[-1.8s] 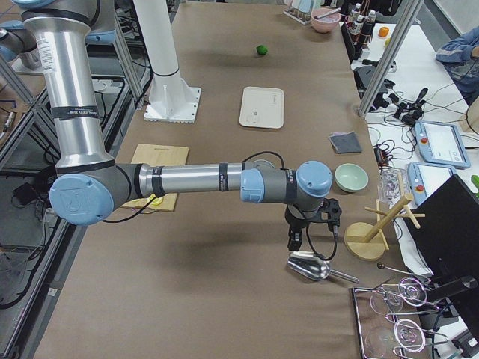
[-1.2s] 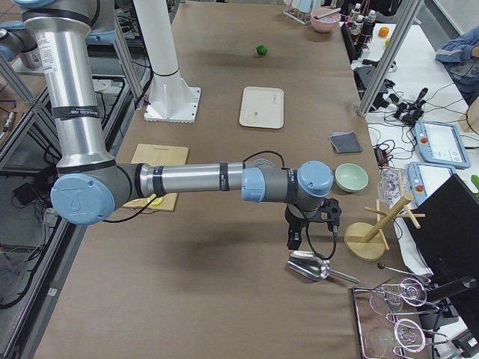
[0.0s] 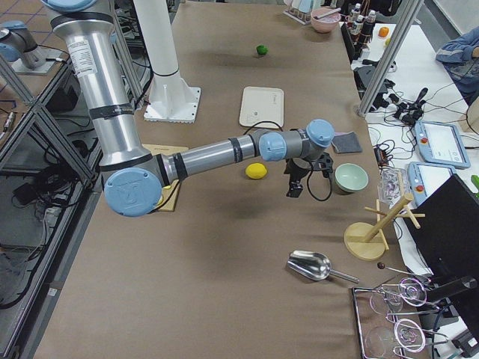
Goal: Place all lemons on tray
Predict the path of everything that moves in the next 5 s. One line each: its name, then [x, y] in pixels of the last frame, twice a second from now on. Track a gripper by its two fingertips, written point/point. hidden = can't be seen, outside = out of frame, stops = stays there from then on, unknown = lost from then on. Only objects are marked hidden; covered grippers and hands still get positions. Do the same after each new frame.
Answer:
yellow lemon: [256, 171] [256, 171] [256, 171] [256, 171] [256, 171] [256, 171] [257, 169] [262, 160] [266, 152] [269, 136] [270, 121]
robot's left gripper: outside outside outside [273, 10]/[271, 18] [273, 28]/[272, 35] [266, 42]/[265, 48] [266, 43]/[265, 50] [265, 44]/[264, 52] [264, 46]/[262, 54] [262, 48]/[261, 54] [261, 45]/[260, 48]
robot's right gripper: [286, 175]/[289, 196] [283, 162]/[286, 181] [276, 156]/[278, 174] [268, 159]/[270, 176] [264, 159]/[265, 176] [258, 159]/[259, 176] [254, 163]/[256, 178] [253, 167]/[255, 179] [260, 156]/[261, 167] [269, 129]/[272, 140] [268, 116]/[270, 126]

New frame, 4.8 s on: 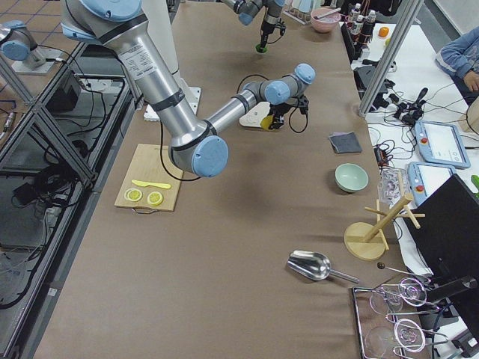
green lime: [261, 48] [264, 46] [266, 44] [264, 56] [263, 67] [260, 78] [258, 89] [260, 92] [263, 95] stops
robot's left gripper: [261, 49]/[260, 53] [261, 42]/[261, 45] [266, 46]/[265, 49] [267, 57]/[267, 60] [261, 68]/[262, 72] [258, 80]/[259, 84] [256, 91]/[257, 96] [260, 93]/[261, 97] [266, 84]/[269, 92] [276, 59]/[280, 65] [281, 24]/[280, 34]
robot's right gripper: [268, 119]/[270, 130] [267, 113]/[269, 124] [268, 112]/[269, 122] [264, 111]/[265, 120] [266, 110]/[267, 121] [278, 108]/[279, 123] [277, 118]/[281, 134] [267, 138]/[275, 155] [264, 160]/[271, 179] [276, 190]/[281, 212] [289, 210]/[292, 234]

